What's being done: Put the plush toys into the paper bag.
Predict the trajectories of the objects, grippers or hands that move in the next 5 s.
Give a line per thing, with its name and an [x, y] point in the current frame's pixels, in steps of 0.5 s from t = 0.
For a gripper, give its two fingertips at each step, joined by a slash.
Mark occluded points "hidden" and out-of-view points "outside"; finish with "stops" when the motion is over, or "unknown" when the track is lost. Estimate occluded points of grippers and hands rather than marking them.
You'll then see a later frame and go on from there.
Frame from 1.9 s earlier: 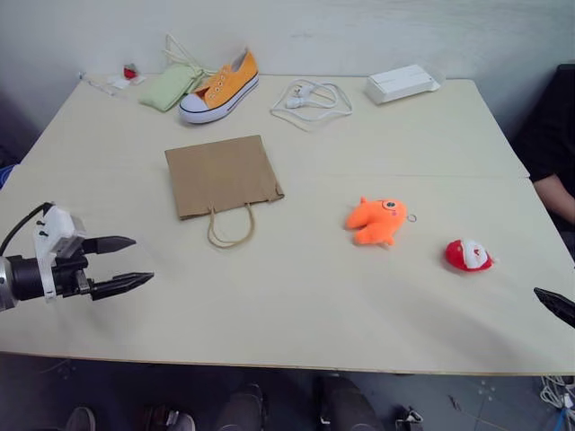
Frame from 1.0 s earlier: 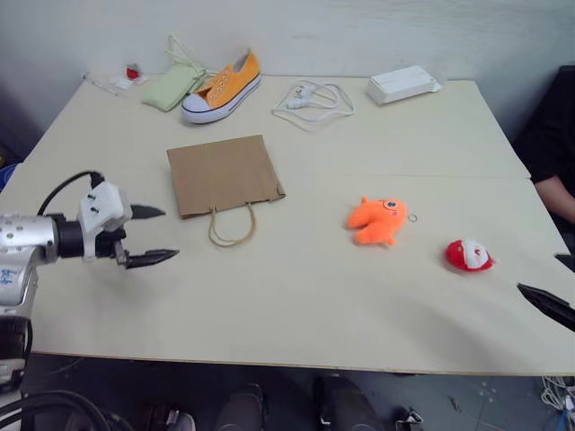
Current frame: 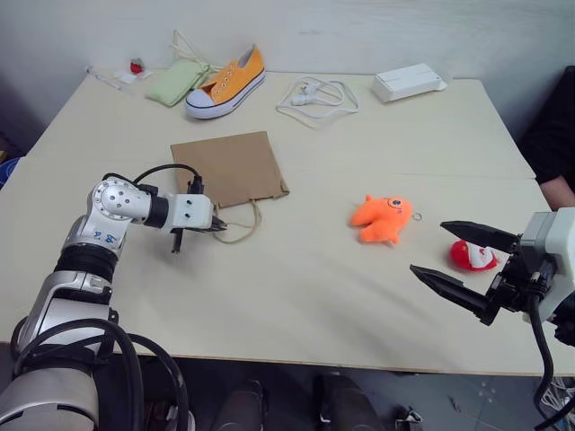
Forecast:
brown paper bag: [229, 173] [249, 202] [263, 224] [265, 231] [263, 227] [251, 245] [253, 244] [255, 242] [258, 239] [253, 239] [248, 235]
orange plush toy: [381, 219] [381, 219] [376, 216] [368, 212] [366, 211] [356, 210] [357, 210] [359, 210] [362, 211] [366, 212] [360, 199]
red and white Santa plush: [473, 255] [473, 255] [468, 251] [459, 245] [455, 243] [445, 239] [446, 239] [448, 240] [452, 241] hidden hidden
left gripper: [226, 224]/[226, 228] [273, 209]/[272, 214] [299, 208]/[299, 212] [302, 207]/[302, 212] [292, 178]/[292, 182] [301, 199]/[301, 205] [296, 197]/[296, 202] [291, 195]/[291, 200] [287, 197]/[287, 201] [286, 198]/[286, 203] [276, 192]/[276, 196]
right gripper: [410, 266]/[439, 224] [378, 270]/[404, 226] [332, 251]/[346, 226] [297, 233]/[300, 228] [269, 246]/[271, 239] [247, 268]/[247, 251] [261, 261]/[261, 249] [274, 254]/[275, 246] [295, 242]/[296, 239] [376, 222]/[409, 217] [364, 205]/[382, 201]

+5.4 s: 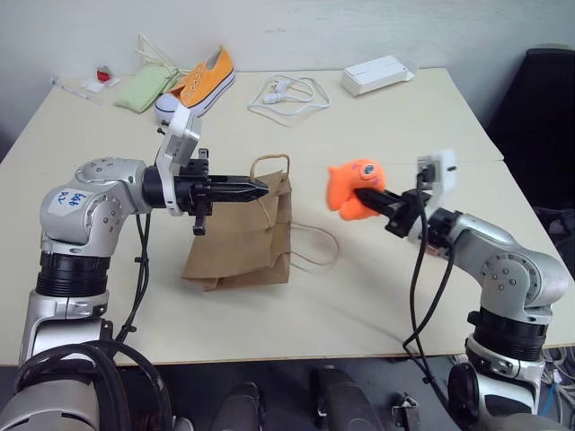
brown paper bag: [243, 233] [231, 229] [232, 243] [247, 244] [256, 244] [254, 249] [251, 253] [250, 253] stops
orange plush toy: [356, 189] [277, 213] hidden hidden hidden [269, 238] [268, 241] hidden hidden [265, 241] [263, 241]
red and white Santa plush: [445, 240] [448, 238] [442, 236] hidden hidden [457, 240] [396, 220] [311, 227] hidden hidden hidden
left gripper: [269, 187]/[269, 191] [281, 185]/[281, 190] [282, 183]/[282, 187] [286, 181]/[286, 186] [293, 183]/[293, 187] [290, 191]/[290, 196] [279, 197]/[279, 202] [284, 194]/[284, 199] stops
right gripper: [354, 192]/[361, 188] [270, 215]/[274, 211] [246, 226]/[252, 210] [313, 223]/[336, 202] [401, 231]/[434, 214] [451, 242]/[477, 234] [383, 224]/[399, 216] [302, 233]/[309, 223] [261, 244]/[265, 228] [301, 244]/[318, 222] [319, 258]/[324, 250]

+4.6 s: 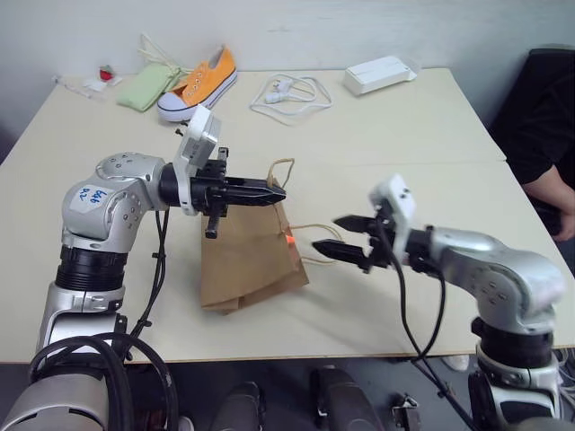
brown paper bag: [250, 250] [247, 250] [246, 249] [269, 234] [329, 197] [351, 183] [359, 182] [354, 177] [361, 173] [363, 174] [360, 224]
orange plush toy: [265, 241] [262, 241] [260, 237] [281, 219] [334, 184] [357, 175] [365, 176] [358, 171] [363, 166] hidden [381, 230]
left gripper: [286, 191]/[286, 196] [285, 190]/[285, 195] [280, 187]/[280, 192] [283, 177]/[283, 182] [305, 165]/[305, 169] [288, 145]/[293, 165] [309, 187]/[322, 225] [332, 179]/[349, 218] [337, 184]/[345, 196] [333, 179]/[335, 183] [322, 215]/[323, 219]
right gripper: [312, 244]/[332, 221] [321, 261]/[323, 258] [321, 245]/[323, 242] [345, 195]/[347, 191] [352, 183]/[355, 179] [369, 166]/[389, 156] [389, 218]/[400, 210] [352, 222]/[355, 218] [327, 211]/[330, 208] [351, 216]/[353, 212] [431, 305]/[447, 258]

